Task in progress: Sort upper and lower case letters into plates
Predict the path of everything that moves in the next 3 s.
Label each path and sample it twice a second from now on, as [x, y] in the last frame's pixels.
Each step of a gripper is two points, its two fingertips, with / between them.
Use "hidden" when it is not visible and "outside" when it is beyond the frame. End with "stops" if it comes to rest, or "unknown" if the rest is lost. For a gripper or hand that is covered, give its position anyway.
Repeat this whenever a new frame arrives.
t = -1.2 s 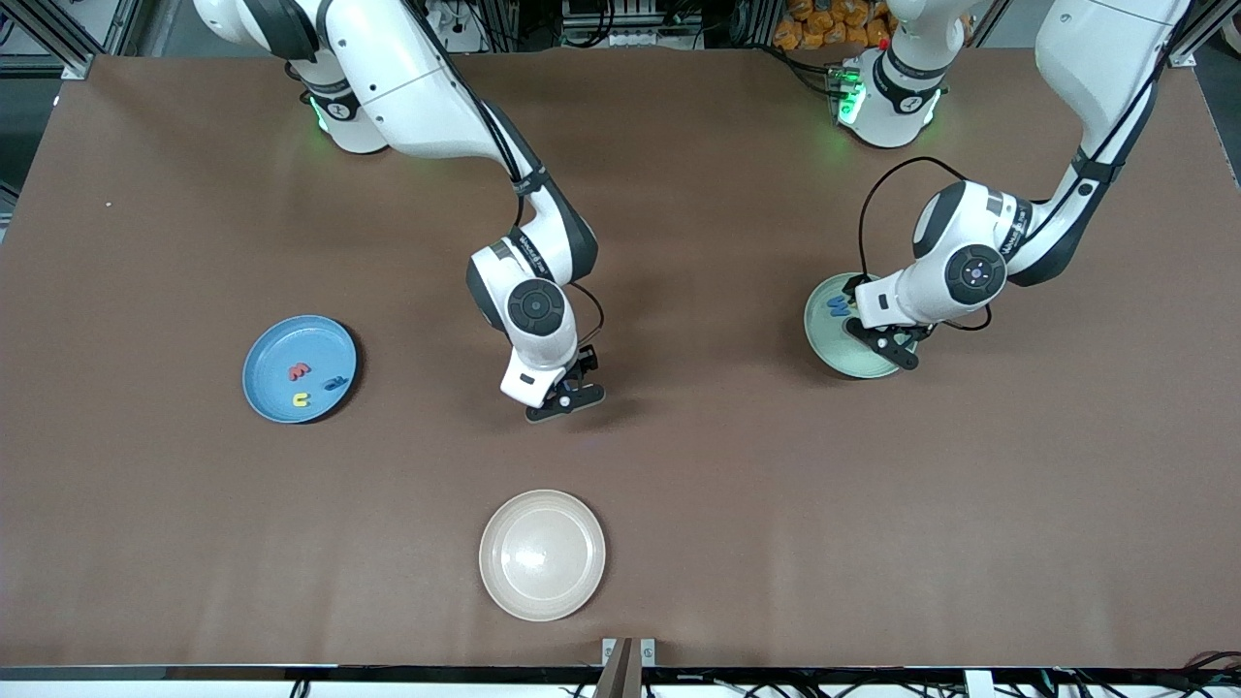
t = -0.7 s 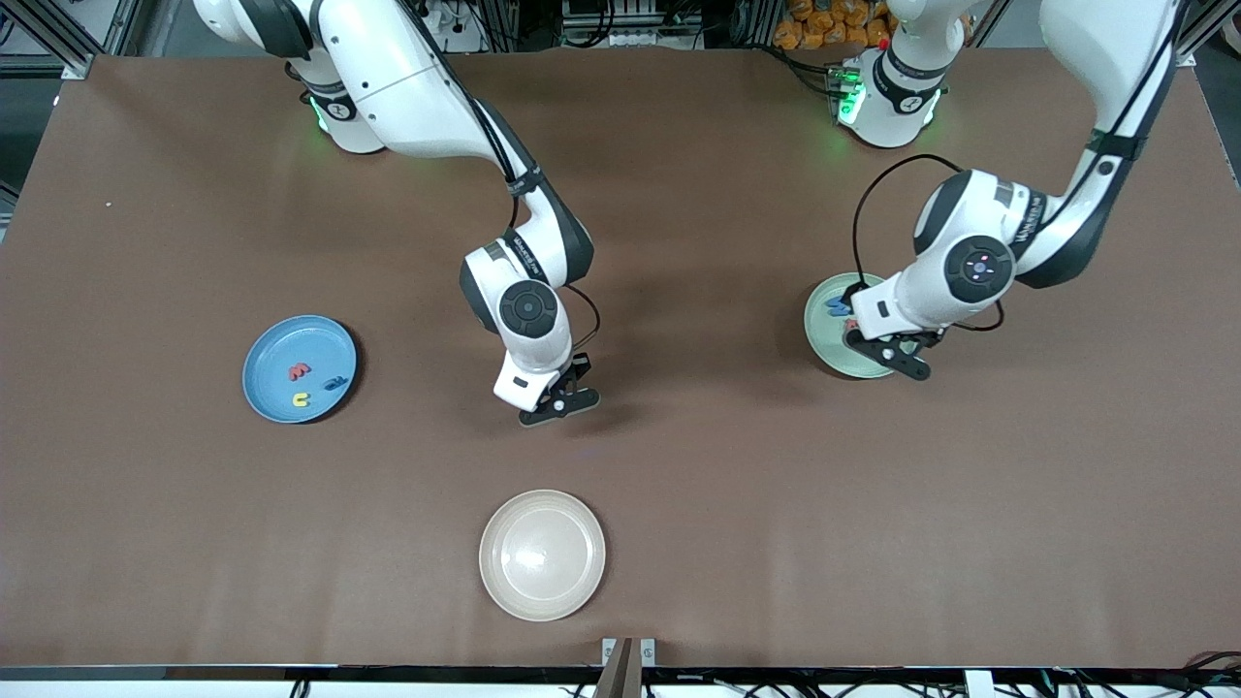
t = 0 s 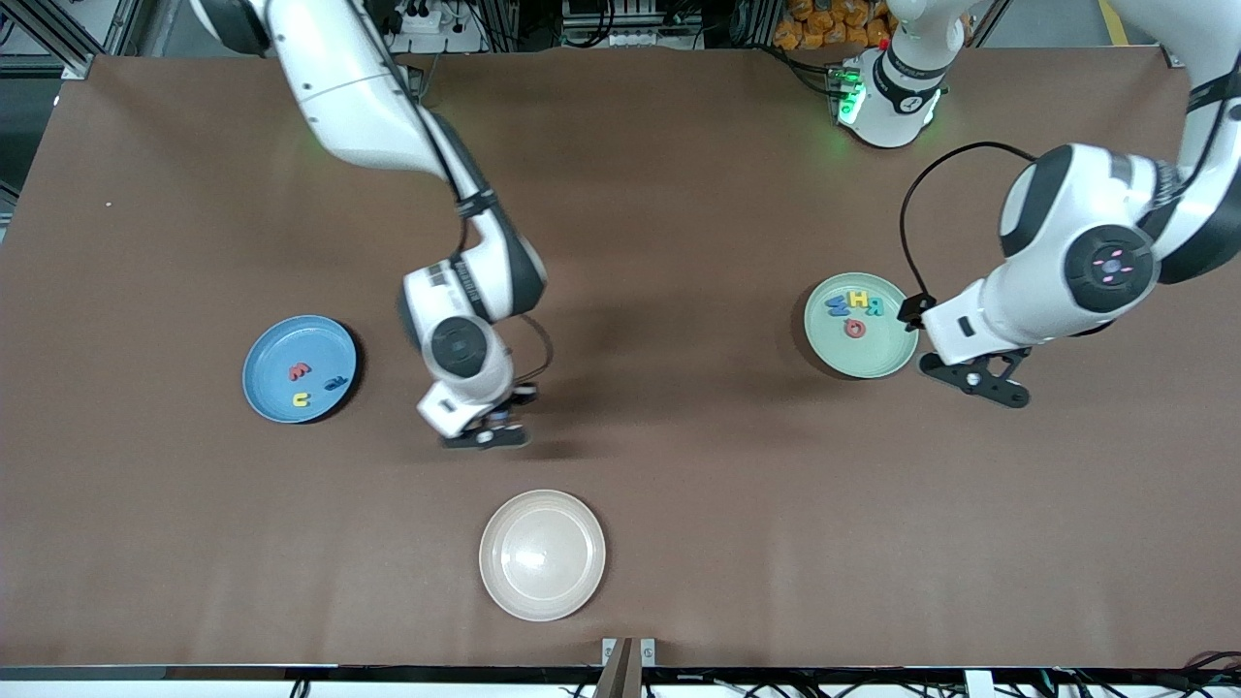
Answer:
blue lowercase letter: hidden [384, 416] [316, 390] stops
robot's left gripper: [909, 328]/[970, 351] [956, 332]/[1027, 350] [1019, 284]/[1099, 295] [1026, 256]/[1109, 267] stops
robot's right gripper: [494, 404]/[509, 403] [370, 405]/[386, 408] [296, 383]/[313, 385] [247, 382]/[297, 391] [196, 383]/[251, 391] [149, 340]/[213, 345] [82, 295]/[161, 297]

